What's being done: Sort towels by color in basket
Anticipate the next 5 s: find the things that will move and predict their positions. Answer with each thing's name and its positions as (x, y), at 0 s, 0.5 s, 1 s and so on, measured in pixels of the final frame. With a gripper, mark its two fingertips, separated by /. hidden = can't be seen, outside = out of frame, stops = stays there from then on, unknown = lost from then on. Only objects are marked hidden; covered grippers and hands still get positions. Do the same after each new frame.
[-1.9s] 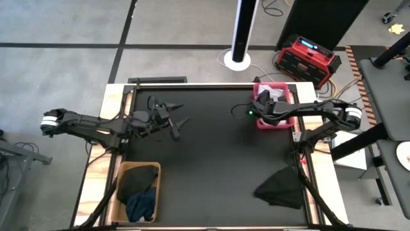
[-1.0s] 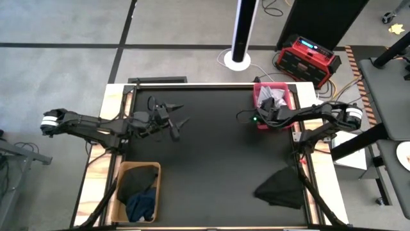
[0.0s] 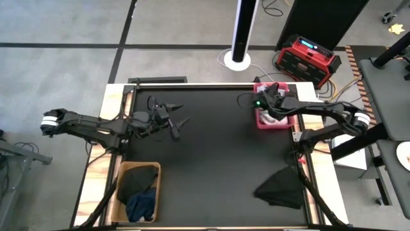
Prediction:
black towel: (282, 189) (282, 189) (282, 189) (282, 189) (282, 189) (282, 189) (281, 189) (274, 187) (248, 182) (231, 171) (233, 165)
left gripper: (184, 105)/(190, 118) (188, 112)/(193, 125) (191, 119)/(195, 132) (195, 126)/(197, 140) (200, 135)/(201, 149) (205, 144)/(205, 159) (212, 149)/(213, 164) (214, 148)/(214, 164) (214, 149)/(214, 165) (215, 151)/(215, 167) (216, 152)/(216, 168)
right gripper: (275, 83)/(279, 85) (273, 88)/(278, 91) (270, 93)/(277, 97) (268, 104)/(275, 109) (263, 137)/(268, 146) (259, 169)/(261, 184) (255, 179)/(258, 191) (252, 179)/(253, 183) (244, 172)/(243, 176) (241, 163)/(240, 165) (243, 155)/(243, 157)

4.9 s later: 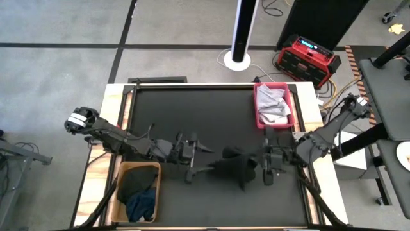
black towel: (234, 166) (229, 158) (238, 167) (237, 169) (235, 166) (228, 160) (222, 154) (220, 141) (222, 143) (223, 149) (220, 147)
left gripper: (215, 152)/(215, 168) (220, 152)/(220, 169) (231, 149)/(230, 165) (233, 158)/(233, 161) (231, 169)/(231, 171) (227, 156)/(227, 158) (222, 142)/(223, 144) (217, 133)/(217, 135) (218, 135)/(219, 137) (222, 148)/(223, 150) (224, 150)/(224, 152)
right gripper: (244, 156)/(244, 158) (238, 150)/(238, 152) (238, 149)/(238, 151) (239, 151)/(239, 153) (242, 141)/(240, 143) (242, 138)/(239, 147) (243, 136)/(238, 150) (248, 137)/(245, 151) (242, 135)/(241, 154) (229, 139)/(227, 154) (225, 145)/(225, 155)

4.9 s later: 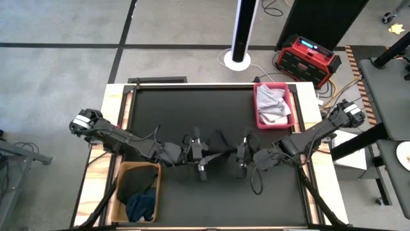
black towel: (220, 148) (220, 144) (221, 143) (222, 149) (221, 153) (220, 152) (195, 161) (171, 170) (147, 179) (145, 179) (143, 179)
left gripper: (225, 151)/(225, 153) (221, 147)/(221, 149) (217, 147)/(218, 153) (218, 145)/(219, 159) (217, 142)/(219, 157) (211, 146)/(211, 149) (191, 157)/(190, 160) (171, 169)/(170, 170) (151, 180)/(149, 181) (148, 180)/(146, 181) (145, 181)/(143, 182)
right gripper: (225, 145)/(224, 156) (228, 145)/(227, 150) (233, 146)/(233, 148) (234, 150)/(234, 153) (229, 158)/(228, 161) (233, 155)/(227, 166) (236, 155)/(231, 168) (239, 156)/(236, 170) (242, 157)/(240, 171) stops

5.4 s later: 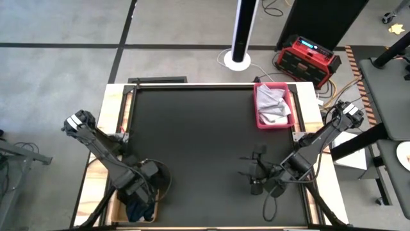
left gripper: (142, 181)/(140, 182) (143, 180)/(141, 182) (144, 180)/(141, 182) (146, 177)/(139, 182) (144, 175)/(136, 181) (140, 174)/(133, 180) (137, 174)/(131, 179) (136, 175)/(131, 179) (137, 177)/(133, 180) (140, 180)/(137, 182) (143, 182)/(140, 185)

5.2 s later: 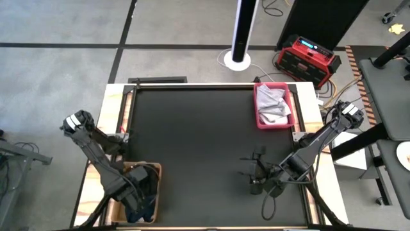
left gripper: (145, 184)/(142, 185) (145, 184)/(142, 186) (145, 185)/(143, 187) (143, 186)/(140, 188) (142, 191)/(139, 193) (142, 196)/(139, 197) (143, 196)/(140, 198) (145, 188)/(142, 190) (147, 180)/(145, 182) stops

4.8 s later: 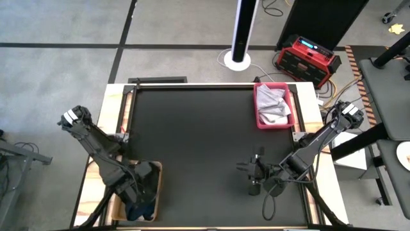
left gripper: (151, 179)/(148, 181) (145, 181)/(142, 183) (140, 183)/(138, 185) (139, 185)/(136, 187) (139, 187)/(136, 189) (142, 189)/(139, 191) (162, 180)/(160, 183) (188, 164)/(187, 166) (188, 150)/(188, 152) (172, 132)/(172, 133) (162, 130)/(162, 131)
right gripper: (236, 164)/(235, 168) (236, 164)/(235, 169) (234, 165)/(233, 170) (233, 167)/(232, 171) (233, 167)/(232, 171) (232, 168)/(231, 171) (228, 167)/(228, 169) (227, 161)/(227, 163) (237, 151)/(237, 153) (249, 136)/(249, 138) (257, 135)/(257, 137)

